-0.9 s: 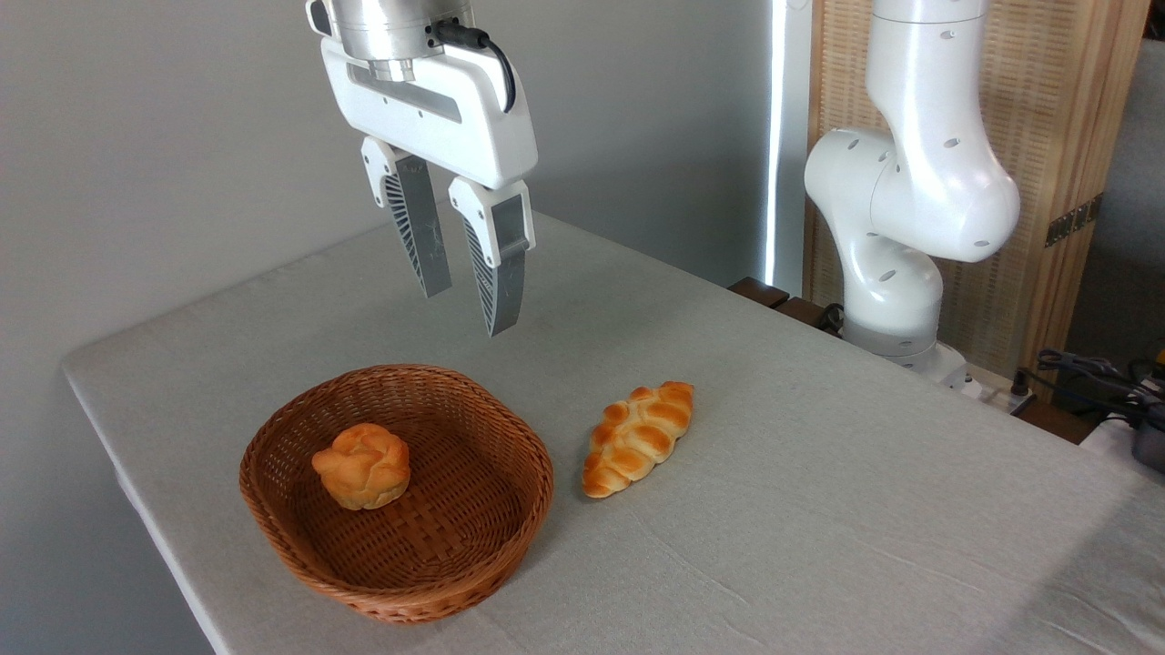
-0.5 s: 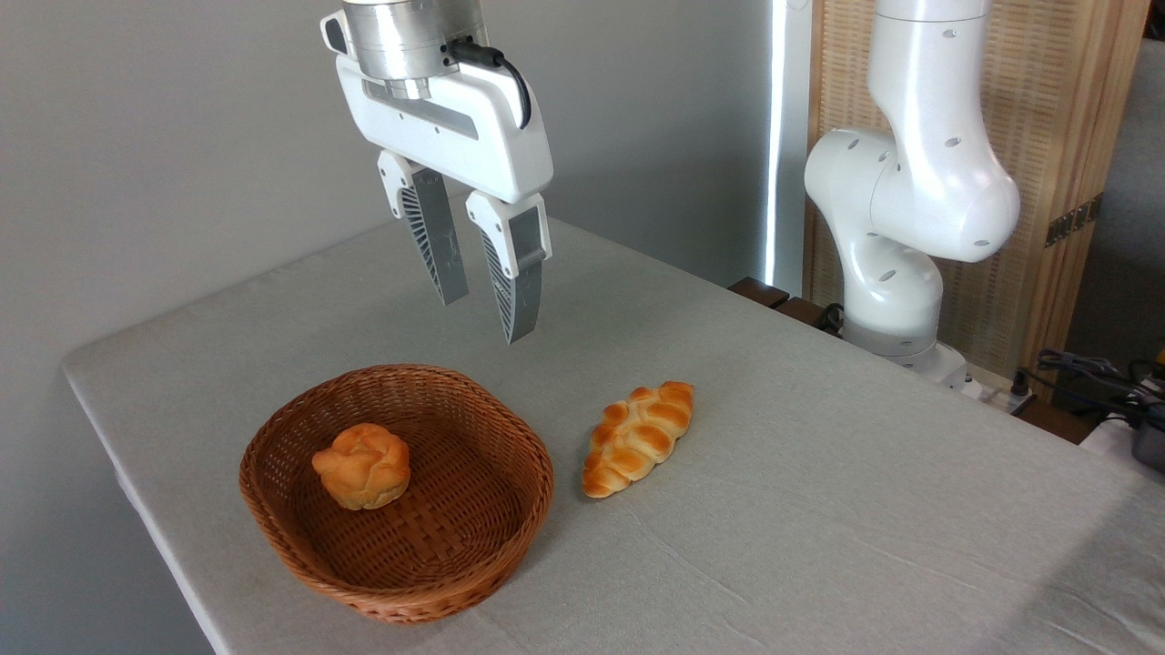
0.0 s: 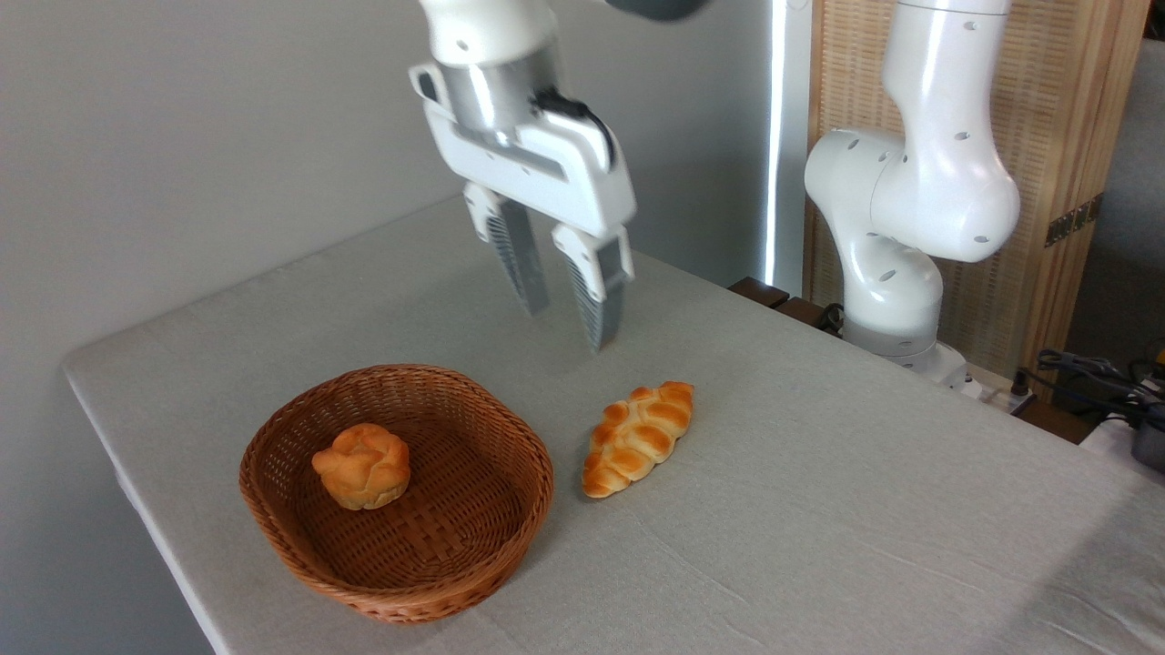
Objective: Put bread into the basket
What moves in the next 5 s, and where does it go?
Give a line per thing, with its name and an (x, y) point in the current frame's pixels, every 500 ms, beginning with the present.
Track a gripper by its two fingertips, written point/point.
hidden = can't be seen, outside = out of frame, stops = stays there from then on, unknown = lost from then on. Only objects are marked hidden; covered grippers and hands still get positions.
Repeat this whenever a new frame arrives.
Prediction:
braided bread loaf: (639, 438) (639, 438) (639, 438) (639, 438) (636, 428) (543, 412) (428, 440) (401, 485) (408, 501) stops
white gripper with gray fingers: (535, 313)/(599, 351) (564, 349)/(627, 388) (593, 386)/(655, 425) (615, 410)/(668, 445) (625, 405)/(658, 431) (549, 385)/(566, 406) (447, 410)/(451, 434) (419, 443)/(423, 477) (398, 421)/(425, 465) (408, 339)/(461, 381) (431, 293)/(491, 332)

